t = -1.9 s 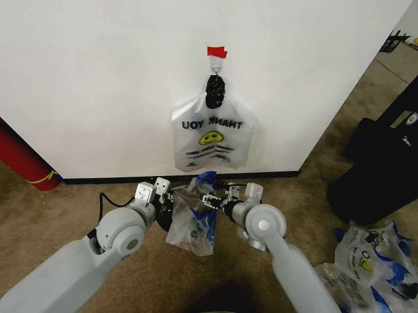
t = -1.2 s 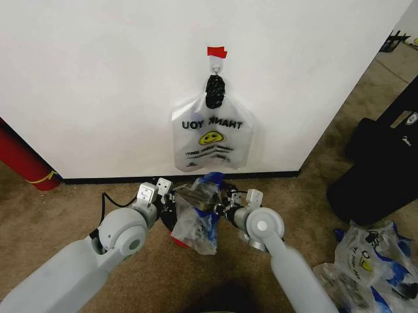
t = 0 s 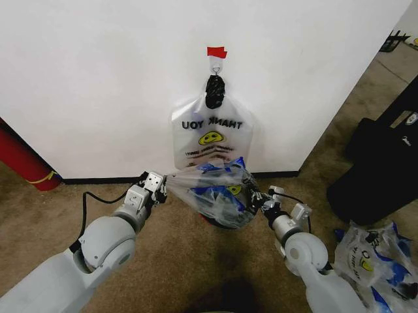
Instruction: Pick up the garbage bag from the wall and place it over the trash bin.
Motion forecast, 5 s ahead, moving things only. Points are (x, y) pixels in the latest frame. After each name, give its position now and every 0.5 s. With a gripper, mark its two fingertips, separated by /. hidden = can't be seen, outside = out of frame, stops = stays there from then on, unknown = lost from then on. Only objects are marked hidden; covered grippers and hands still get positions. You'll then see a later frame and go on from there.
clear plastic bag with blue handles: (217, 192) (215, 194) (212, 196) (209, 199) (211, 199) (211, 199) (209, 200) (208, 197) (210, 194) stops
round red and black trash bin: (222, 192) (219, 191) (216, 190) (213, 190) (216, 190) (219, 191) (217, 192) (216, 189) (217, 186) stops
robot's left gripper: (165, 176)/(165, 176) (172, 161)/(179, 167) (193, 157)/(204, 180) (190, 156)/(200, 174) (196, 165)/(198, 169) (189, 162)/(189, 162) (181, 165)/(181, 165) (159, 143)/(173, 150) (202, 174)/(219, 204) (205, 194)/(216, 212) (211, 201)/(214, 205)
robot's right gripper: (250, 186)/(249, 186) (250, 182)/(250, 182) (242, 185)/(242, 185) (241, 184)/(241, 184) (244, 184)/(243, 184) (247, 180)/(247, 180) (246, 179)/(246, 180) (244, 185)/(244, 185) (248, 181)/(247, 181) (246, 178)/(246, 178) (246, 177)/(246, 177)

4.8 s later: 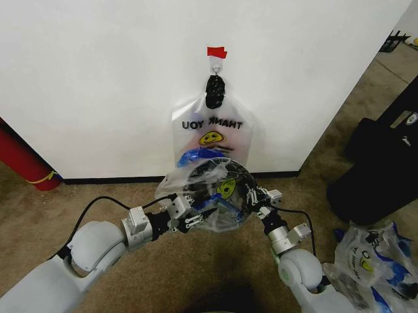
round red and black trash bin: (218, 185) (219, 183) (219, 185) (217, 186) (216, 182) (217, 177) (215, 179) (212, 183) (211, 183) (210, 184) (207, 186)
robot's left gripper: (209, 198)/(214, 208) (216, 217)/(216, 218) (199, 232)/(199, 232) (187, 218)/(187, 218) (181, 222)/(180, 233) (166, 186)/(174, 210) (187, 163)/(205, 169) (190, 176)/(193, 176) (200, 184)/(200, 184) (210, 190)/(210, 190) (202, 177)/(203, 177)
robot's right gripper: (246, 176)/(246, 176) (248, 177)/(248, 177) (251, 182)/(251, 182) (247, 187)/(247, 187) (246, 182)/(246, 182) (246, 177)/(246, 177) (242, 175)/(241, 175) (240, 177)/(239, 177) (238, 175)/(237, 175) (238, 173)/(238, 173) (232, 174)/(232, 174)

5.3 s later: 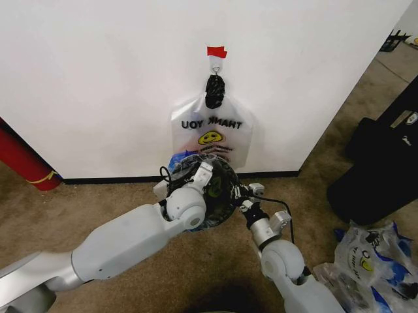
clear plastic bag with blue handles: (202, 190) (199, 190) (199, 188) (198, 188) (196, 188) (196, 188) (199, 188) (201, 189) (203, 189) (205, 188) (210, 183)
robot's left gripper: (202, 173)/(202, 173) (202, 172)/(202, 172) (200, 171)/(200, 171) (197, 186)/(197, 186) (200, 192)/(200, 192) (196, 178)/(197, 178) (207, 183)/(207, 183) (209, 186)/(209, 186) (204, 186)/(204, 186) (201, 182)/(201, 182) (205, 183)/(205, 183)
robot's right gripper: (230, 176)/(230, 176) (227, 178)/(227, 178) (228, 176)/(228, 176) (229, 172)/(228, 172) (227, 173)/(227, 173) (222, 175)/(221, 175) (226, 173)/(226, 173) (229, 174)/(229, 174) (231, 173)/(230, 173) (227, 173)/(227, 173) (236, 172)/(236, 172)

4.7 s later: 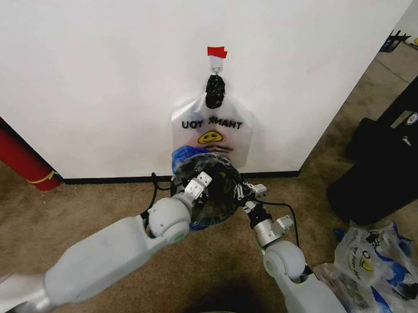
clear plastic bag with blue handles: (206, 187) (212, 185) (215, 191) (215, 197) (217, 196) (225, 190) (234, 183) (236, 183) (234, 182) (230, 182) (230, 180)
round red and black trash bin: (207, 186) (213, 183) (216, 188) (215, 193) (217, 192) (226, 186) (234, 180) (236, 181) (235, 179) (233, 179) (233, 177)
robot's left gripper: (204, 181)/(204, 181) (200, 178)/(203, 179) (180, 151)/(196, 160) (173, 157)/(196, 170) (168, 152)/(189, 164) (170, 140)/(192, 155) (184, 183)/(202, 198) (192, 188)/(200, 194) (190, 191)/(190, 191) (190, 201)/(190, 201) (180, 189)/(184, 192)
robot's right gripper: (232, 173)/(231, 173) (239, 175)/(239, 175) (245, 177)/(245, 177) (243, 179)/(243, 179) (237, 181)/(237, 181) (248, 181)/(248, 181) (264, 176)/(264, 176) (266, 178)/(266, 178) (265, 176)/(265, 176) (261, 177)/(261, 177) (261, 177)/(261, 177)

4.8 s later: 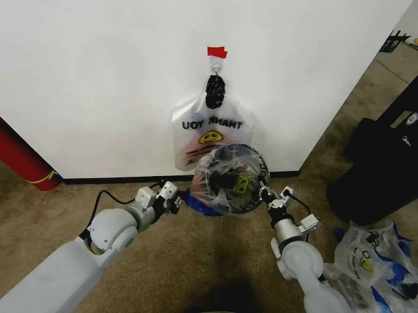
clear plastic bag with blue handles: (229, 181) (230, 179) (230, 179) (228, 180) (225, 179) (223, 182) (217, 192) (217, 218) (216, 223) stops
round red and black trash bin: (231, 178) (235, 175) (235, 175) (234, 176) (230, 177) (228, 180) (221, 188) (219, 214) (219, 218) stops
robot's left gripper: (187, 194)/(187, 194) (171, 189)/(183, 198) (178, 200)/(201, 212) (178, 205)/(201, 208) (180, 204)/(201, 205) (173, 205)/(195, 208) (166, 216)/(191, 225) (161, 203)/(186, 212) stops
robot's right gripper: (260, 177)/(260, 177) (264, 177)/(264, 177) (264, 178)/(264, 178) (262, 178)/(262, 178) (257, 178)/(257, 178) (256, 184)/(256, 183) (247, 188)/(247, 188) (247, 207)/(246, 207) (247, 211)/(246, 211) (245, 213)/(242, 211) (256, 217)/(241, 213)

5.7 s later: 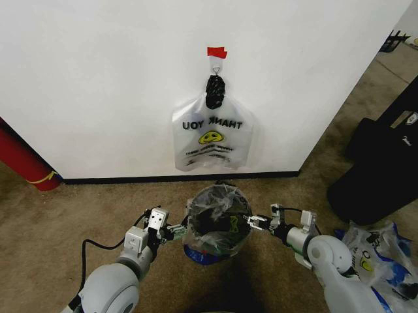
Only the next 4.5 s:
robot's left gripper: (161, 207)/(187, 216) (177, 207)/(203, 216) (205, 221)/(227, 235) (211, 221)/(233, 236) (211, 220)/(232, 237) (210, 220)/(231, 238) (204, 185)/(231, 201) (135, 142)/(165, 145) (121, 141)/(153, 144) (122, 142)/(154, 145)
robot's right gripper: (257, 215)/(241, 213) (253, 214)/(241, 211) (252, 216)/(238, 213) (253, 216)/(239, 213) (253, 210)/(240, 206) (256, 204)/(244, 199) (270, 177)/(252, 178) (331, 157)/(297, 161) (338, 169)/(301, 172) (333, 171)/(297, 175)

